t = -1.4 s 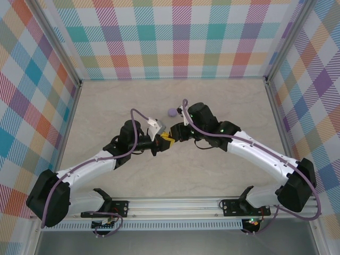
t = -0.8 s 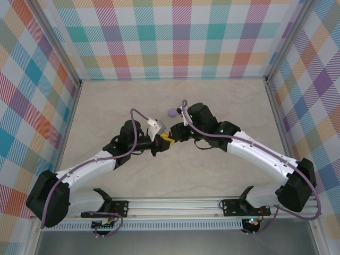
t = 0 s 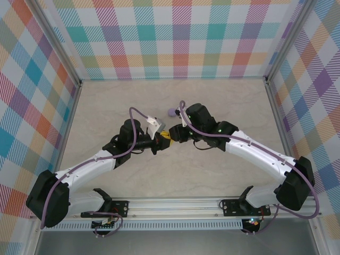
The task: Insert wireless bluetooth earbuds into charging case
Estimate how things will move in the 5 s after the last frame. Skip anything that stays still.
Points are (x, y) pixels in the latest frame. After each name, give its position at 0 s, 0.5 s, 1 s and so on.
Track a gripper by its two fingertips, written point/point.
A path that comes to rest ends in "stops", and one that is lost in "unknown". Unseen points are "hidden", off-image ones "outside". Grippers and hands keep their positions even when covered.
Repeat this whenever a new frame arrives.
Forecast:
black wireless earbud: hidden hidden hidden (158, 139) (158, 140) (160, 142) (161, 144) (166, 145) (178, 149) hidden hidden
robot's left gripper: (172, 136)/(174, 139) (171, 134)/(173, 137) (161, 132)/(163, 135) (153, 131)/(155, 134) stops
robot's right gripper: (170, 130)/(174, 129) (173, 126)/(183, 123) (183, 121)/(192, 121) (161, 126)/(166, 126) (149, 133)/(155, 132) (152, 138)/(159, 135) (158, 141)/(164, 138) (162, 141)/(165, 139) (180, 147)/(182, 145) (180, 143)/(187, 139) (184, 147)/(187, 145)

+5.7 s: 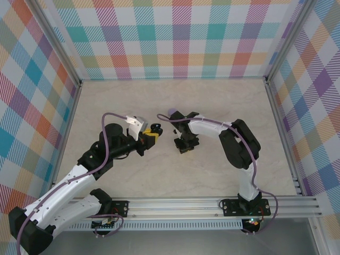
robot's right gripper: (183, 151)/(185, 150) (176, 146)/(181, 144) (177, 144)/(184, 139) (177, 146)/(182, 141) (180, 144)/(183, 142) (181, 142)/(187, 140) (181, 143)/(188, 140) (182, 144)/(187, 141) (182, 144)/(187, 141) (182, 144)/(187, 141) (186, 142)/(189, 141)

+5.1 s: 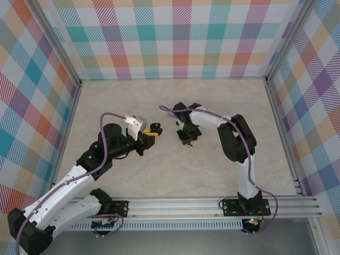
black round charging case: (156, 129) (156, 129) (156, 129) (156, 129) (156, 129) (156, 129) (160, 131) (164, 133) (169, 131) (174, 129) (175, 129)
black wireless earbud: (190, 145) (192, 143) (195, 141) (197, 140) (197, 139) (197, 139) (197, 137) (196, 134) (190, 129) (184, 125) (181, 126)
robot's left gripper: (154, 132)/(156, 134) (154, 132)/(156, 134) (154, 132)/(156, 134) (154, 132)/(156, 134) (154, 132)/(156, 134) (154, 132)/(156, 134) (155, 133)/(158, 135) (162, 136)/(164, 138) (168, 133)/(170, 135) (172, 131)/(174, 133) (173, 131)/(175, 134)
robot's right gripper: (187, 141)/(190, 140) (191, 137)/(199, 135) (192, 136)/(199, 134) (193, 136)/(198, 134) (193, 138)/(199, 136) (194, 137)/(198, 136) (197, 135)/(200, 135) (194, 130)/(197, 131) (187, 121)/(189, 121) (182, 120)/(184, 121) (180, 120)/(182, 121)

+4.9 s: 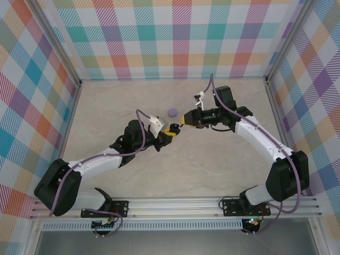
robot's left gripper: (173, 131)/(175, 134) (173, 130)/(175, 133) (174, 131)/(175, 134) (174, 131)/(175, 134) (174, 131)/(175, 134) (173, 131)/(175, 134) (173, 130)/(175, 133) (174, 130)/(176, 133) (176, 131)/(177, 134) (177, 130)/(179, 132) (172, 124)/(174, 125)
robot's right gripper: (181, 120)/(183, 121) (179, 122)/(181, 122) (178, 123)/(180, 123) (177, 124)/(179, 125) (176, 125)/(178, 126) (176, 124)/(180, 126) (181, 123)/(186, 123) (184, 123)/(185, 123) (179, 122)/(180, 122) (183, 120)/(185, 120) (194, 122)/(197, 122)

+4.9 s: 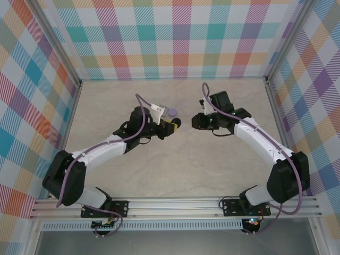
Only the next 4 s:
black round charging case: (176, 123) (174, 129) stops
robot's left gripper: (174, 124)/(176, 125) (172, 130)/(175, 130) (172, 132)/(177, 132) (159, 129)/(172, 130) (134, 122)/(150, 125) (114, 126)/(132, 129) (105, 130)/(124, 130) (108, 127)/(126, 127) (110, 124)/(128, 124)
robot's right gripper: (193, 122)/(196, 122) (195, 122)/(199, 122) (195, 123)/(199, 123) (203, 124)/(209, 124) (223, 121)/(231, 121) (232, 121)/(241, 122) (233, 121)/(243, 122) (231, 120)/(242, 120) (225, 122)/(243, 122)

